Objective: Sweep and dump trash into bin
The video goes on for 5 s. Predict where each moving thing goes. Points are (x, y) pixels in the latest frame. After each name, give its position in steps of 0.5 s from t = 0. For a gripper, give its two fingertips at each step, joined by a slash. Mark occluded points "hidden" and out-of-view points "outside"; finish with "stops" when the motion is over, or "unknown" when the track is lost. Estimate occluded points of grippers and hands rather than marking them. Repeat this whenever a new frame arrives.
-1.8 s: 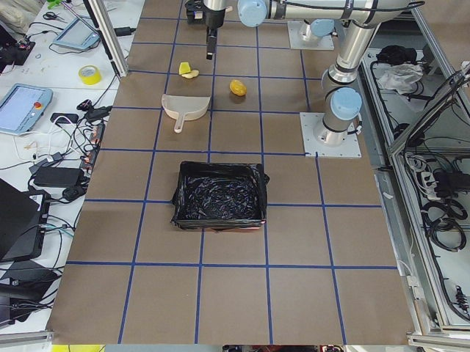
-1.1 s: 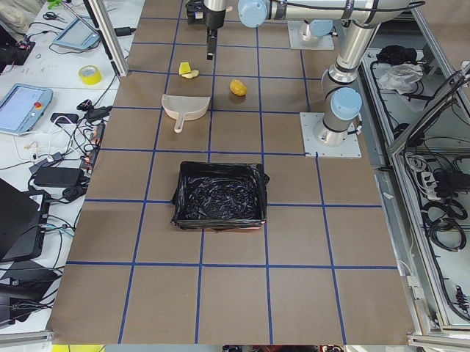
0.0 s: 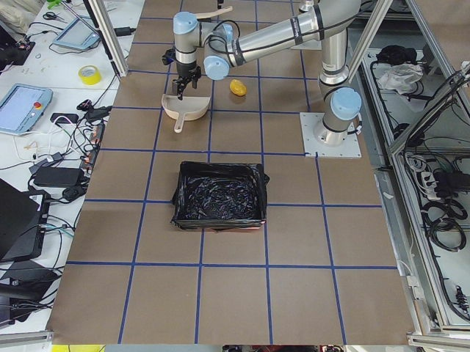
hand brush with black bristles: (206, 15) (205, 15) (204, 16) (203, 16) (204, 16) (204, 17) (204, 17) (203, 15) (201, 23) (199, 38) (197, 49)
robot's left gripper: (179, 103)/(193, 93) (172, 115)/(192, 112) (167, 120)/(187, 121) (168, 122)/(188, 123) (173, 123)/(185, 124) stops
robot's right gripper: (220, 11)/(216, 2) (225, 16)/(220, 8) (225, 16)/(220, 8) (225, 16)/(221, 10) (225, 16)/(221, 11) (224, 15)/(222, 13) (223, 13)/(222, 11) (222, 9)/(221, 6) (221, 23)/(221, 20) (218, 41)/(219, 38) (213, 51)/(214, 48)

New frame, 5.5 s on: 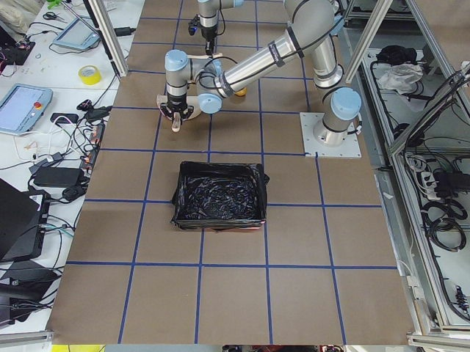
beige dustpan: (181, 108) (181, 108) (181, 108) (182, 108) (182, 108) (184, 108) (185, 108) (201, 108) (218, 109) (235, 109) (235, 109)
hand brush with black bristles: (195, 59) (195, 67) (195, 75) (196, 83) (197, 86) (202, 70) (207, 54) (219, 59) (232, 65) (245, 71) (244, 79)
yellow sponge piece: hidden hidden hidden hidden (184, 101) (185, 103) (187, 105) (203, 107) (219, 109) (235, 111) (235, 110)
pale curved bread piece: hidden hidden (189, 91) (190, 95) (191, 102) (192, 103) (194, 103) (209, 104) (225, 105) (240, 106) (241, 106)
robot's left gripper: (174, 123)/(181, 123) (175, 123)/(182, 124) (176, 124)/(182, 124) (176, 123)/(183, 124) (176, 123)/(183, 124) (176, 123)/(183, 123) (177, 122)/(184, 123) (201, 122)/(208, 123) (226, 121)/(233, 122) stops
robot's right gripper: (211, 60)/(212, 57) (211, 71)/(212, 68) (211, 78)/(212, 76) (212, 86)/(213, 83) (212, 91)/(214, 89) (214, 86)/(216, 84) (222, 58)/(223, 55) (248, 48)/(249, 45) (262, 60)/(263, 57) (267, 74)/(268, 71) (264, 83)/(265, 80)

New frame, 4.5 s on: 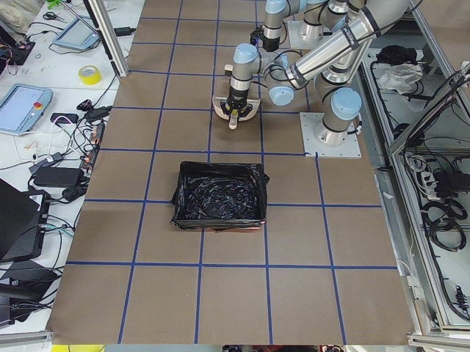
beige dustpan: (236, 109) (235, 109) (235, 108) (233, 108) (231, 107) (228, 106) (214, 108) (198, 110) (203, 140) (210, 163) (216, 181)
hand brush with black bristles: (246, 72) (244, 80) (241, 88) (238, 89) (233, 83) (229, 78) (216, 58) (202, 34) (195, 16) stops
yellow sponge piece: (236, 111) (235, 110) (235, 110) (233, 110) (231, 109) (229, 109) (217, 112) (203, 116) (208, 149) (211, 167) (213, 179)
pale curved bread piece: (242, 106) (241, 106) (241, 106) (239, 105) (236, 104) (233, 103) (218, 105) (199, 109) (202, 142) (206, 159) (210, 170)
orange-yellow potato: hidden hidden (231, 97) (229, 96) (226, 96) (223, 95) (210, 95) (194, 97) (196, 129) (196, 151) (196, 168)
robot's left gripper: (230, 122)/(237, 123) (229, 121)/(235, 122) (228, 121)/(235, 122) (228, 121)/(234, 122) (227, 122)/(234, 123) (224, 120)/(231, 122) (214, 122)/(221, 122) (208, 131)/(216, 130) (214, 169)/(222, 167) (223, 212)/(232, 210) (226, 229)/(237, 227)
robot's right gripper: (267, 74)/(268, 71) (264, 83)/(265, 80) (263, 94)/(264, 91) (264, 99)/(265, 96) (259, 95)/(260, 92) (253, 82)/(254, 79) (238, 60)/(238, 56) (221, 33)/(221, 31) (212, 13)/(212, 11) (211, 11)/(212, 8) (216, 14)/(216, 12)

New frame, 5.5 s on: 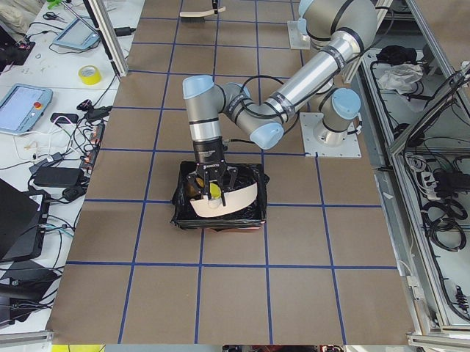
beige dustpan: (222, 199) (197, 175) (171, 151) (163, 131) (169, 116) (174, 110) (177, 109) (179, 109) stops
robot's left gripper: (213, 208)/(224, 206) (190, 187)/(201, 188) (150, 153)/(161, 157) (151, 136)/(161, 139) (162, 129)/(170, 130) (167, 128)/(174, 129) (169, 127)/(176, 127) (171, 127)/(178, 127) (167, 124)/(184, 125) (165, 100)/(183, 100) (188, 66)/(205, 60)
robot's right gripper: (216, 15)/(216, 12) (216, 16)/(216, 11) (214, 14)/(214, 8) (209, 2)/outside outside outside outside outside stops

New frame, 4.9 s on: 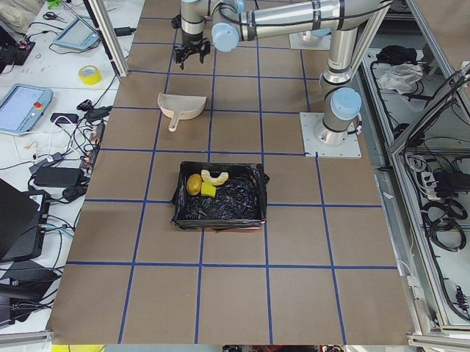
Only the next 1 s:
robot's left gripper: (184, 68)/(201, 63) (217, 61)/(226, 49) (224, 60)/(226, 45)

